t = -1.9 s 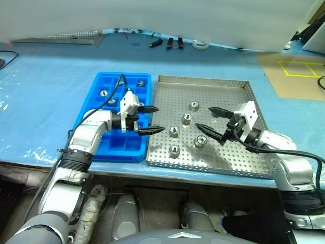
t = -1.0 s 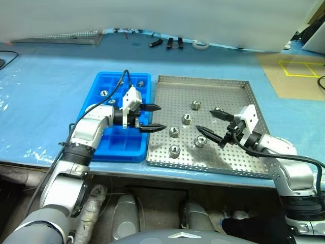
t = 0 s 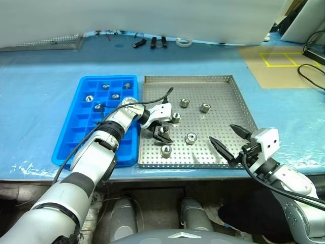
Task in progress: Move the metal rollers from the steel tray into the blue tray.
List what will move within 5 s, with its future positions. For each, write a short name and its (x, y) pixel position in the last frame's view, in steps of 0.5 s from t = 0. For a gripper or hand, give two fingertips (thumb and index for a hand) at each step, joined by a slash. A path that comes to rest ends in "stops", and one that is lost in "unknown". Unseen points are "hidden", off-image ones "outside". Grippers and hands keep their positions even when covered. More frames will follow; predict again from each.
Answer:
metal roller: (164, 131) (164, 132) (164, 131) (160, 119) (129, 109) (110, 100) (113, 104) hidden (94, 114) (83, 119) (78, 122)
metal roller: (166, 151) (166, 151) (166, 151) (166, 151) (177, 153) (188, 154) (189, 154) (188, 153) (176, 151) (167, 150) hidden
metal roller: (191, 138) (191, 138) (190, 138) (191, 139) (204, 143) (217, 148) (218, 148) (217, 147) (202, 142) (192, 138) (186, 135)
metal roller: (176, 118) (175, 118) (175, 117) (176, 118) hidden hidden hidden (203, 123) (189, 119) (178, 117) (173, 117)
metal roller: (205, 108) (205, 108) (205, 108) (206, 108) hidden hidden hidden hidden (217, 110) (207, 108) (201, 106)
metal roller: (185, 103) (183, 103) (183, 103) (184, 103) hidden hidden hidden hidden (195, 104) (186, 103) (180, 102)
left gripper: (173, 124)/(174, 142) (170, 125)/(168, 143) (168, 128)/(168, 139) (165, 116)/(166, 126) (133, 106)/(138, 113) (114, 97)/(120, 101) (116, 101)/(121, 104) (118, 88)/(133, 96) (165, 112)/(170, 131) (177, 134)/(172, 153) (174, 138)/(166, 157)
right gripper: (230, 125)/(209, 136) (230, 125)/(210, 136) (231, 123)/(210, 135) (217, 108)/(199, 124) (174, 98)/(165, 119) (157, 95)/(151, 117) (161, 95)/(154, 117) (168, 93)/(159, 113) (200, 110)/(186, 127) (213, 134)/(197, 151) (211, 141)/(194, 157)
human hand on the left: outside outside outside outside outside outside outside outside outside (197, 139)/(182, 150) (267, 111)/(258, 106)
human hand on the right: outside outside outside outside outside outside outside outside outside (308, 115)/(310, 119) (312, 110)/(315, 114)

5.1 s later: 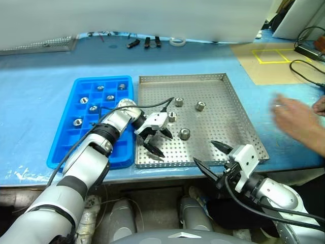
metal roller: (78, 123) (79, 122) hidden hidden hidden hidden hidden hidden (101, 111) (113, 107) (122, 103)
metal roller: hidden hidden (152, 119) (150, 119) (146, 119) (144, 118) (144, 109) (144, 100) (127, 110) (113, 119) (103, 128)
metal roller: (184, 134) (189, 135) (194, 136) (191, 136) (188, 135) (188, 135) (192, 136) (195, 136) (204, 141) (214, 145) (222, 148)
metal roller: (172, 117) (175, 117) (181, 118) (179, 118) (175, 117) (174, 117) (178, 117) (182, 118) hidden hidden hidden
metal roller: (201, 106) (204, 107) (210, 109) (208, 108) (204, 107) (202, 107) hidden hidden hidden hidden hidden
metal roller: (179, 102) (183, 102) (188, 104) (186, 103) (182, 103) (181, 102) (186, 103) (190, 103) hidden hidden hidden
left gripper: (173, 138)/(165, 157) (172, 115)/(171, 132) (154, 99)/(157, 116) (155, 112)/(155, 128) (150, 115)/(149, 129) (148, 115)/(148, 124) (147, 105)/(149, 114) (147, 95)/(151, 103) (129, 104)/(134, 111) (114, 113)/(120, 119) (101, 120)/(111, 126)
right gripper: (210, 141)/(193, 158) (207, 135)/(191, 153) (198, 131)/(184, 149) (196, 135)/(180, 151) (197, 134)/(180, 151) (196, 130)/(179, 147) (189, 119)/(176, 138) (182, 108)/(172, 130) (168, 105)/(162, 129) (158, 104)/(154, 129) (150, 104)/(148, 128)

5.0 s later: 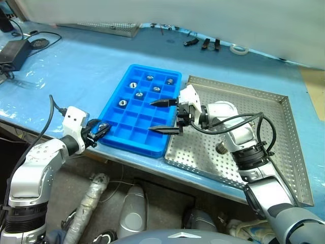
metal roller: (122, 103) (124, 102) hidden (84, 118) (81, 120) (81, 120) (81, 120) (87, 117) hidden (108, 108) (107, 108)
metal roller: (103, 128) hidden hidden (74, 150) (71, 153) (71, 153) (71, 153) hidden hidden hidden hidden
metal roller: (222, 148) (222, 146) (203, 138) (191, 134) (189, 133) (188, 132) (187, 127) (156, 112) (125, 106) (116, 120) (115, 125)
metal roller: hidden hidden (192, 118) (178, 115) hidden hidden hidden (181, 117) hidden hidden hidden
metal roller: hidden hidden (200, 105) (185, 102) (183, 101) (183, 101) (183, 101) (188, 103) hidden hidden hidden
left gripper: (101, 120)/(111, 126) (114, 109)/(126, 119) (162, 103)/(170, 115) (185, 121)/(188, 135) (195, 125)/(198, 139) (193, 127)/(196, 138) (193, 123)/(196, 133) (161, 108)/(166, 116) (128, 102)/(134, 108) (118, 114)/(126, 120) (113, 113)/(126, 121)
right gripper: (150, 104)/(148, 128) (156, 100)/(152, 125) (195, 106)/(182, 126) (218, 122)/(199, 137) (225, 124)/(203, 138) (225, 122)/(203, 135) (221, 117)/(200, 132) (193, 105)/(180, 125) (160, 104)/(157, 128) (162, 105)/(158, 128) (164, 104)/(158, 128)

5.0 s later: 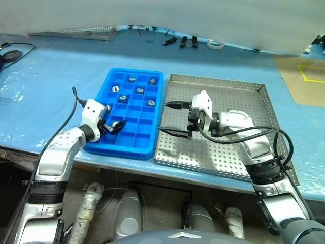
metal roller: (107, 108) hidden hidden hidden hidden hidden (113, 105) (116, 104) (116, 104) hidden (88, 115)
metal roller: hidden (93, 140) hidden hidden hidden (86, 143) (101, 133) (104, 131) (104, 131) hidden hidden
metal roller: (115, 125) hidden hidden hidden hidden hidden (122, 120) (125, 119) (125, 119) hidden hidden
metal roller: hidden (193, 119) (186, 117) (186, 117) (185, 115) (157, 97) (134, 105) (139, 104) (140, 109) (136, 111) hidden
metal roller: hidden hidden hidden (218, 109) (217, 109) hidden (238, 117) (241, 119) (240, 118) hidden (210, 107)
metal roller: hidden (203, 105) (195, 103) (195, 103) (194, 103) hidden (214, 108) (217, 109) (217, 109) hidden (188, 102)
left gripper: (113, 113)/(126, 121) (142, 98)/(154, 111) (156, 100)/(168, 115) (158, 101)/(169, 116) (152, 106)/(162, 121) (125, 106)/(138, 119) (102, 112)/(119, 124) (106, 110)/(123, 121) (112, 110)/(129, 121) (144, 102)/(157, 115) (167, 101)/(176, 116)
right gripper: (164, 104)/(158, 128) (186, 89)/(173, 106) (193, 101)/(176, 111) (193, 108)/(180, 115) (186, 110)/(177, 115) (154, 91)/(149, 99) (130, 99)/(126, 107) (136, 99)/(133, 107) (148, 90)/(136, 104) (192, 76)/(177, 82) (222, 85)/(208, 87)

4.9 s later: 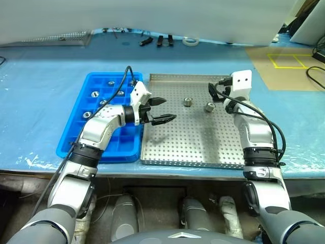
metal roller: (87, 115) (90, 114) (90, 114) hidden hidden (127, 101) (127, 101) hidden (101, 109) (97, 110) (93, 111)
metal roller: hidden hidden hidden hidden hidden (114, 127) (114, 127) (104, 131) (91, 137) hidden hidden
metal roller: (210, 107) (212, 108) (211, 108) (199, 108) (174, 115) (148, 122) (141, 130) (135, 135) (122, 138) (119, 139) (116, 140)
metal roller: (188, 102) (190, 102) (190, 102) (195, 104) (209, 108) (223, 111) (228, 113) (216, 109) (199, 104) (195, 104) (192, 104)
left gripper: (167, 100)/(177, 116) (165, 103)/(175, 118) (163, 101)/(173, 117) (152, 104)/(163, 120) (133, 112)/(147, 127) (114, 121)/(130, 135) (113, 119)/(129, 134) (131, 108)/(144, 123) (149, 102)/(157, 119) (151, 105)/(160, 121) (152, 106)/(161, 123)
right gripper: (223, 81)/(209, 83) (217, 99)/(203, 100) (214, 101)/(204, 104) (200, 103)/(192, 107) (174, 110)/(167, 118) (148, 118)/(143, 128) (141, 114)/(136, 128) (176, 89)/(164, 99) (202, 79)/(187, 84) (198, 89)/(186, 94) (194, 98)/(186, 102)

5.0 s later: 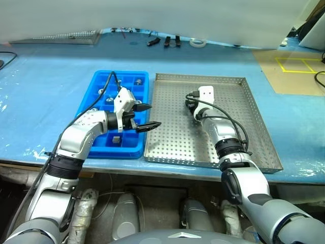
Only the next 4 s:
metal roller: (93, 111) hidden hidden hidden (119, 103) (119, 103) hidden hidden hidden
metal roller: hidden hidden hidden hidden (106, 129) (106, 129) (95, 135) hidden hidden
metal roller: hidden hidden hidden hidden (127, 117) (127, 117) hidden (107, 124) (107, 124)
metal roller: hidden hidden (127, 113) (135, 111) (142, 109) (142, 109) hidden hidden hidden
metal roller: (116, 140) hidden (123, 137) (130, 136) (137, 134) (137, 134) (126, 137) (120, 139) (119, 140)
metal roller: (192, 104) (174, 97) (157, 99) (157, 108) (157, 117) (154, 122) (143, 123) (137, 124) (135, 125)
left gripper: (152, 106)/(161, 123) (140, 112)/(150, 128) (129, 117)/(139, 134) (125, 119)/(136, 135) (120, 120)/(134, 136) (123, 118)/(136, 134) (142, 103)/(151, 119) (156, 100)/(164, 117) (160, 101)/(168, 117)
right gripper: (194, 98)/(186, 102) (173, 93)/(167, 98) (156, 95)/(150, 103) (156, 102)/(151, 111) (157, 109)/(151, 119) (167, 99)/(157, 110) (204, 96)/(188, 103) (222, 103)/(204, 108) (226, 106)/(208, 111)

